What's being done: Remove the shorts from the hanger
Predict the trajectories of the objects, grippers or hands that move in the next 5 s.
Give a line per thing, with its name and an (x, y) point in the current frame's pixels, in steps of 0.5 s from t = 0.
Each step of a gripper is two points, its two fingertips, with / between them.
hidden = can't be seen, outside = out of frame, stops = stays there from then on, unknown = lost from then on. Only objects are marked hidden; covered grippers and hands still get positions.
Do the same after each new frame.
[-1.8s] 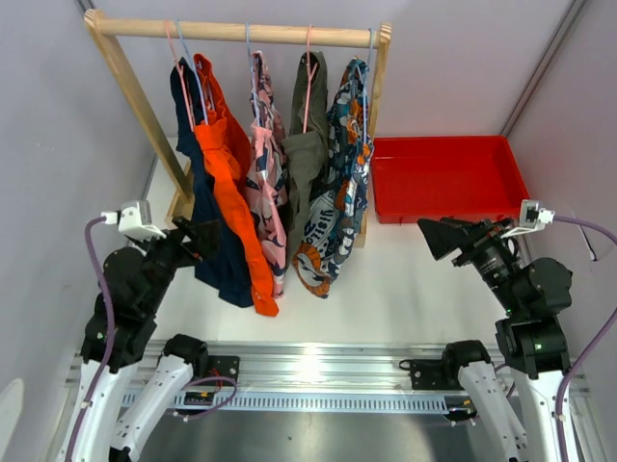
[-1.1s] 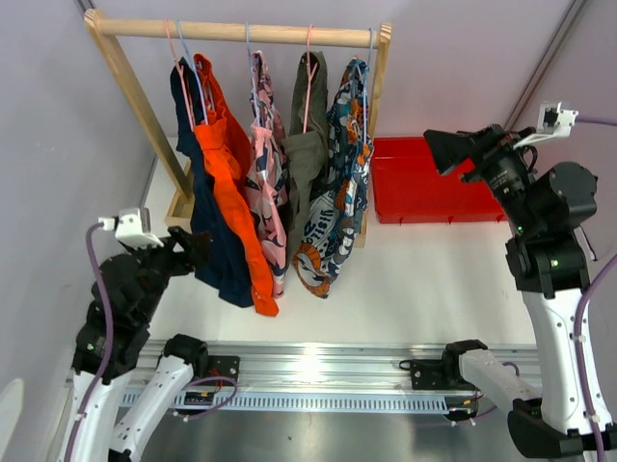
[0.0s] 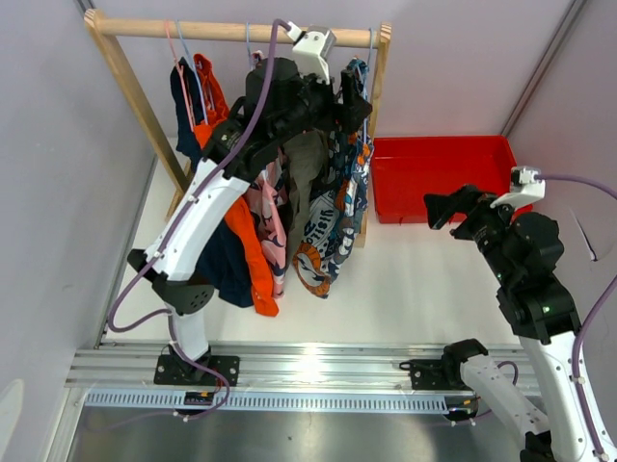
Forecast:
blue and orange patterned shorts: (337, 193) (337, 193) (336, 193) (327, 174) (323, 161) (313, 166) (310, 174) (321, 194) (320, 224) (391, 193) (508, 157)
light blue wire hanger: (366, 91) (366, 91) (365, 91) (345, 88) (325, 88) (303, 98) (296, 102) (303, 113) (295, 173) (245, 240) (243, 267)
robot's left gripper: (338, 99)/(370, 108) (356, 108)/(380, 114) (366, 115)/(366, 115) (355, 107)/(355, 107) (334, 94)/(334, 94) (306, 106)/(306, 106) (310, 109)/(310, 109) (310, 100)/(310, 100) (310, 157)/(310, 157) (247, 237)/(247, 237) (245, 269)/(245, 269)
robot's right gripper: (427, 195)/(461, 200) (422, 206)/(457, 211) (423, 210)/(457, 215) (365, 169)/(402, 161) (272, 220)/(314, 196) (272, 214)/(314, 199) (277, 232)/(277, 232) (286, 312)/(286, 312) (317, 215)/(317, 215) (439, 128)/(439, 128) (537, 7)/(538, 7)

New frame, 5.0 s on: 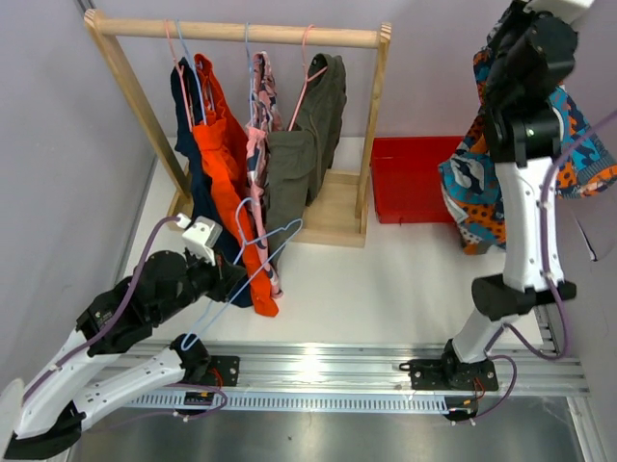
blue and orange patterned shorts: (519, 154) (480, 142) (451, 151) (445, 163) (440, 174) stops
light blue wire hanger: (243, 269) (242, 268) (260, 240) (309, 168) (354, 101) (336, 113) (323, 118) (328, 99) (338, 105) (339, 108) (346, 108)
robot's left gripper: (245, 269)/(245, 269) (239, 268)/(239, 268) (249, 254)/(249, 254) (302, 207)/(302, 207) (348, 102)/(348, 102) (292, 161)/(292, 161) (324, 118)/(324, 118) (336, 94)/(336, 94) (299, 111)/(329, 117) (268, 92)/(306, 96) (300, 101)/(308, 102)
robot's right gripper: (531, 6)/(531, 6) outside (439, 130)/(467, 145) (431, 152)/(463, 164) (407, 195)/(440, 199) (406, 203)/(439, 208) (405, 211)/(438, 216) (405, 223)/(438, 228) (399, 228)/(432, 233) (395, 234)/(428, 237) (398, 234)/(430, 238)

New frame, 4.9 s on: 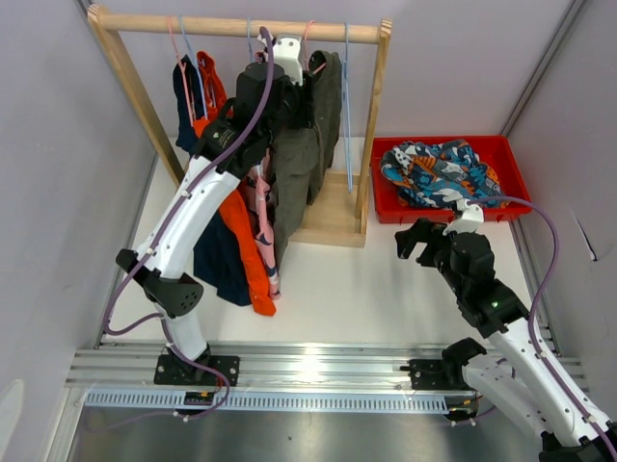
olive green shorts: (304, 154) (304, 154) (303, 155) (303, 155) (303, 160) (308, 182) (313, 205) (333, 218) (362, 230) (403, 213) (431, 162)
light blue wire hanger: (347, 108) (341, 108) (342, 107) (342, 106) (343, 106) (351, 107) (358, 108) (361, 107) (356, 105) (348, 104) (345, 105)
pink wire hanger: (307, 86) (305, 86) (301, 92) (297, 99) (293, 107) (290, 125) (288, 143) (275, 175) (248, 221) (238, 250) (245, 254)
robot's left gripper: (295, 101)/(314, 104) (303, 101)/(303, 101) (303, 94)/(303, 94) (298, 104)/(298, 104) (293, 117)/(293, 117) (287, 121)/(287, 121) (285, 122)/(285, 122) (283, 152)/(283, 152) (233, 209)/(233, 209) (239, 250)/(239, 250) (244, 257)/(244, 257)
robot's right gripper: (398, 234)/(430, 238) (398, 233)/(430, 237) (365, 223)/(397, 219) (285, 250)/(319, 228) (238, 239)/(276, 214) (251, 223)/(256, 220) (256, 301)/(257, 301) (268, 291)/(269, 290) (335, 203)/(336, 203) (478, 128)/(480, 128) (528, 10)/(529, 11)

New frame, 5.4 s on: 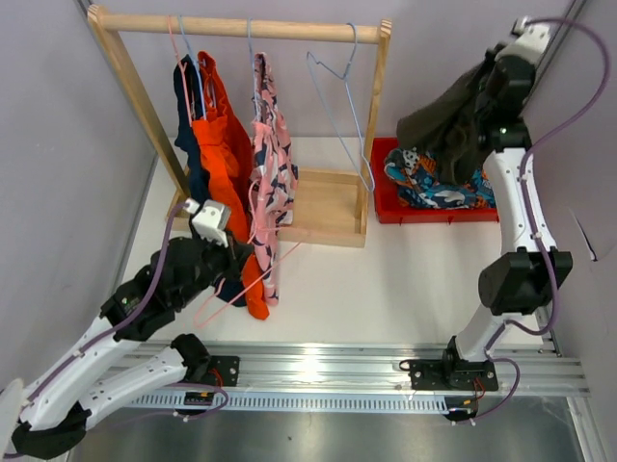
olive green shorts: (453, 123) (442, 167) stops
pink patterned shorts: (272, 175) (285, 181) (286, 181) (281, 184) (278, 189) (278, 191) (278, 191) (278, 191) (278, 191) (278, 191) (274, 184)
light blue wire hanger: (343, 106) (358, 104) (351, 104) (346, 104) (348, 103) (350, 101) (352, 100) (354, 101) (356, 101) (359, 101) (352, 102)
pink wire hanger: (251, 258) (294, 172) (286, 176) (271, 191) (293, 137) (308, 91) (316, 91) (325, 96) (335, 98) (334, 99) (327, 101)
light blue wire hanger: (255, 82) (254, 79) (248, 80) (241, 81) stops
robot's left gripper: (253, 245)/(253, 245) (294, 159)/(294, 159) (318, 133)/(318, 133) (267, 191)/(267, 191) (318, 131)/(318, 131) (298, 79)/(298, 79) (323, 78)/(323, 78) (292, 95)/(328, 99) (217, 79)/(256, 77) (238, 92)/(265, 90) (257, 97)/(257, 97)
robot's right gripper: (487, 64)/(488, 64) (456, 161)/(462, 165) (435, 184)/(462, 199) (422, 181)/(451, 192) (427, 191)/(458, 203) (429, 197)/(461, 207) (427, 205)/(458, 215) (423, 211)/(454, 221) (417, 214)/(448, 223) stops

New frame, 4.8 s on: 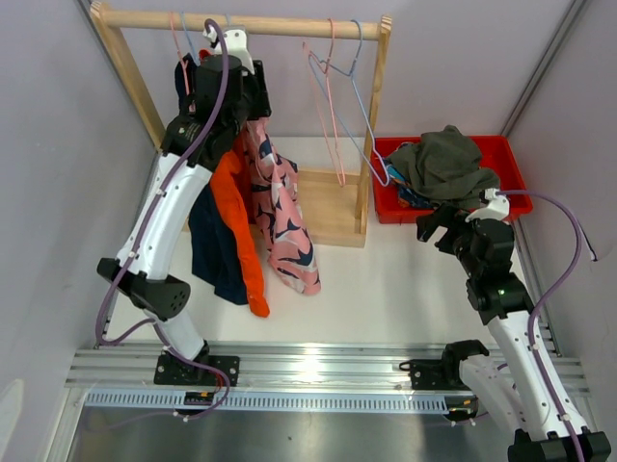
pink patterned shorts: (278, 191) (269, 173) (265, 165) (272, 165) (269, 177) (259, 198) (259, 207) (265, 213) (272, 225) (295, 262) (365, 252)
light blue wire hanger: (237, 79) (241, 74) (243, 79) (245, 86) (244, 99) (240, 113) (239, 119) (238, 123) (235, 151) (208, 213) (232, 235)
robot's left gripper: (248, 96)/(265, 94) (254, 95)/(254, 95) (252, 84)/(252, 84) (257, 92)/(257, 92) (251, 101)/(251, 101) (244, 117)/(244, 117) (238, 114)/(238, 114) (233, 111)/(233, 111) (235, 147)/(235, 147) (203, 206)/(203, 206) (229, 234)/(229, 234)
robot's right gripper: (419, 218)/(450, 227) (401, 219)/(432, 223) (291, 230)/(324, 201) (226, 227)/(264, 200) (230, 241)/(230, 241) (225, 282)/(225, 282) (222, 284)/(222, 284) (225, 294)/(225, 294) (238, 250)/(238, 250) (284, 225)/(284, 225) (431, 176)/(431, 176)

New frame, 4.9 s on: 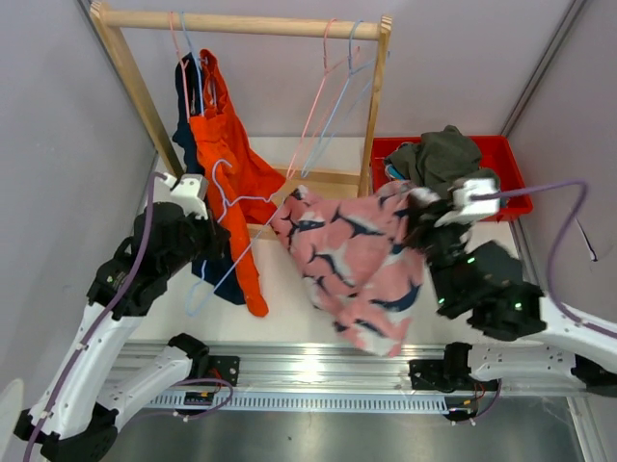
pink patterned shorts: (355, 262) (443, 174) (427, 158) (421, 164) (417, 173) stops
orange shorts: (236, 181) (236, 181) (236, 181) (236, 181) (236, 181) (236, 181) (236, 181) (237, 181) (239, 179) (242, 175) (247, 169)
pink wire hanger: (323, 98) (332, 99) (322, 98) (322, 98) (325, 99) (327, 99) (332, 100) (329, 100) (334, 98) stops
light blue wire hanger: (232, 236) (232, 231) (238, 204) (259, 148) (285, 91) (292, 96) (294, 96) stops
light blue wire hanger: (198, 71) (198, 71) (198, 71) (198, 71) (198, 71) (198, 71) (198, 71) hidden hidden (215, 72) (219, 74)
robot's left gripper: (228, 233)/(228, 233) (229, 231)/(229, 231) (234, 206)/(234, 206) (244, 137)/(244, 137) (277, 90)/(277, 90) (281, 97)/(299, 97) (198, 79)/(232, 76) (198, 89)/(228, 85) (207, 89)/(225, 87) (219, 90)/(219, 90) (219, 84)/(219, 84)
robot's right gripper: (409, 194)/(409, 194) (486, 52)/(486, 52) (480, 60)/(480, 60) (426, 173)/(436, 178) (414, 190)/(441, 203) (395, 199)/(424, 208) (389, 209)/(420, 216) (396, 218)/(427, 225) (396, 224)/(427, 231) (397, 224)/(429, 231) (380, 198)/(413, 193)

